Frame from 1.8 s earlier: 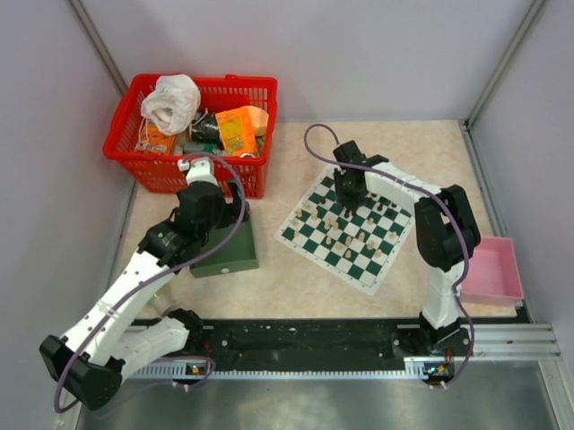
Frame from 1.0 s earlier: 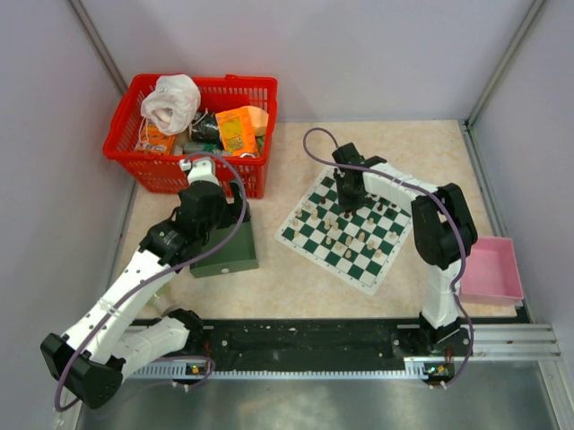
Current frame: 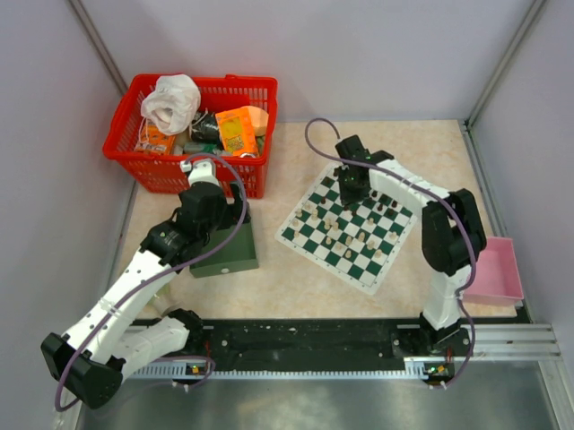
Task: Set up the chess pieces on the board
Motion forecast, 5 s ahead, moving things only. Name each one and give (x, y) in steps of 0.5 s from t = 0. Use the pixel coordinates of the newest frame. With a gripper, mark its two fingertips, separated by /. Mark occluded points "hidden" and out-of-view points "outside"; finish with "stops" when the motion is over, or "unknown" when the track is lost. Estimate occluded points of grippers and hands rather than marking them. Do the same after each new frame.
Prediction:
dark chess rook: (346, 207) (406, 195) (411, 206) (408, 206) stops
robot's right gripper: (345, 203)/(348, 203) (407, 192)/(410, 193) (412, 205)/(415, 206) (410, 204)/(413, 205) (409, 204)/(411, 205) (409, 204)/(411, 205) (407, 205)/(410, 206) (407, 205)/(411, 207) (407, 193)/(416, 196) (389, 182)/(402, 185) (347, 203)/(359, 203)

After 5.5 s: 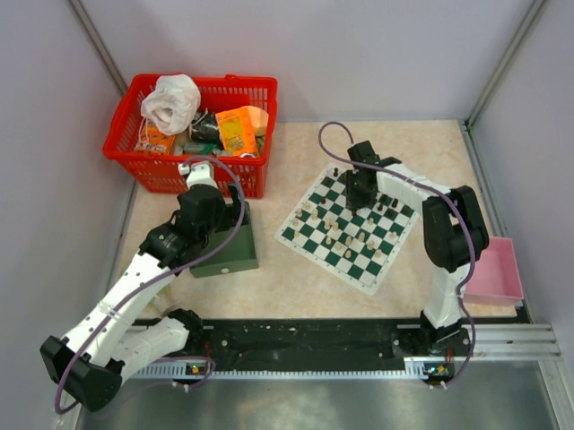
dark chess pawn: (354, 212) (354, 212) (354, 212) (355, 212) (375, 211) (401, 221) (402, 219) (403, 219) (403, 219) (403, 219) hidden
robot's right gripper: (349, 207)/(358, 207) (351, 208)/(357, 208) (352, 210)/(357, 210) (354, 210)/(356, 210) (387, 206)/(389, 207) (403, 219)/(405, 219) (405, 216)/(407, 216) (402, 216)/(408, 218) (395, 192)/(407, 196) (326, 191)/(338, 191) (321, 194)/(331, 193)

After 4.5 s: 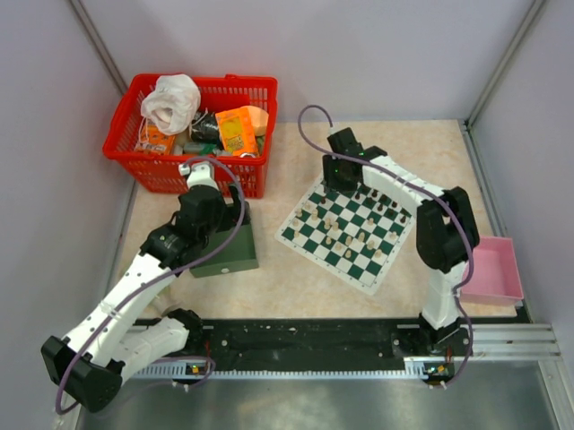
dark chess pawn: (323, 200) (323, 200) (323, 200) (323, 200) (323, 200) (323, 200) (323, 199) (326, 196) (331, 190) (336, 185) (337, 185)
robot's left gripper: (214, 214)/(246, 207) (208, 215)/(240, 208) (204, 216)/(237, 210) stops
robot's right gripper: (327, 191)/(339, 190) (321, 194)/(331, 193) (321, 196)/(329, 196) (323, 198)/(326, 197) (320, 197)/(328, 197) (321, 198)/(327, 197) (323, 199)/(326, 199) (327, 193)/(330, 193) (338, 182)/(341, 182) stops

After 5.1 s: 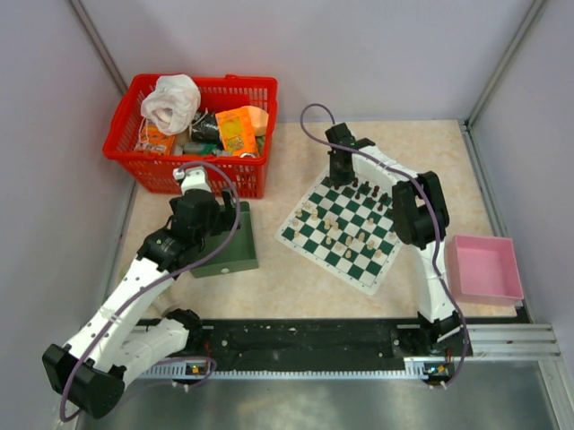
robot's left gripper: (202, 219)/(234, 212) (201, 219)/(234, 212) (201, 219)/(234, 212) (203, 218)/(235, 210) (194, 224)/(227, 216) (191, 230)/(224, 222) (199, 227)/(231, 219) (201, 224)/(233, 216) (205, 221)/(236, 213) (204, 213)/(234, 202) (201, 214)/(231, 201)
robot's right gripper: (336, 184)/(339, 184) (337, 184)/(340, 184) (334, 182)/(341, 182) (333, 176)/(349, 176) (338, 211)/(355, 211) (356, 225)/(374, 226) (375, 229)/(391, 232) (391, 226)/(406, 231) (389, 229)/(401, 233) (375, 233)/(388, 235) (375, 251)/(386, 253)

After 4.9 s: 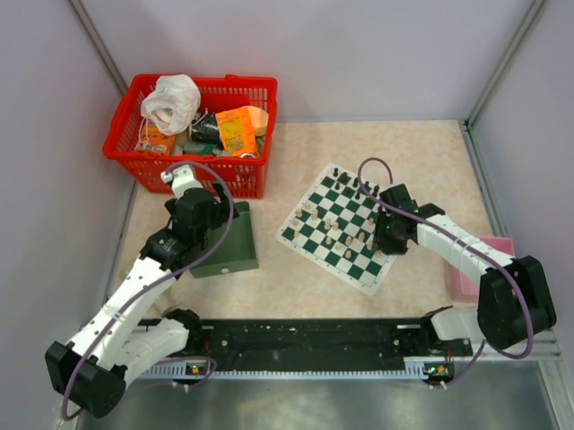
cream chess rook: (378, 254) (378, 254) (375, 261) (371, 269) (368, 277) stops
robot's right gripper: (375, 249)/(385, 252) (374, 250)/(382, 252) (377, 251)/(380, 252) (368, 263)/(371, 264) (366, 272)/(370, 273) (364, 273)/(375, 275) (383, 234)/(398, 239) (391, 233)/(402, 237) (391, 226)/(399, 228) (392, 229)/(400, 231) (391, 231)/(397, 232)

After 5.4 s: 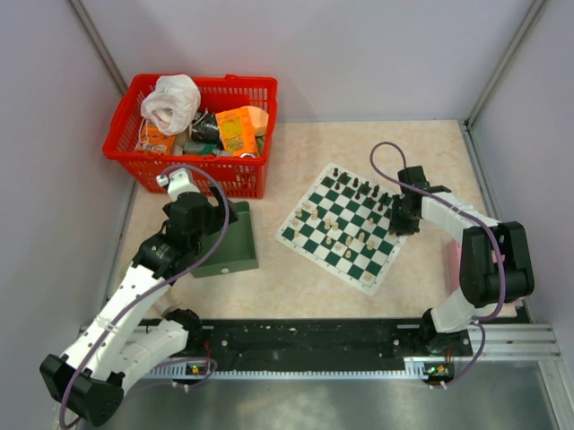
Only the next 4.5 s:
cream chess pawn: (393, 235) (391, 237) (380, 254) (376, 262) stops
robot's right gripper: (392, 233)/(397, 234) (393, 230)/(395, 230) (379, 256)/(381, 256) (374, 262)/(376, 262) (374, 262)/(376, 262) (375, 263)/(377, 263) (375, 262)/(377, 262) (372, 262)/(379, 263) (370, 236)/(384, 238) (368, 240)/(382, 241)

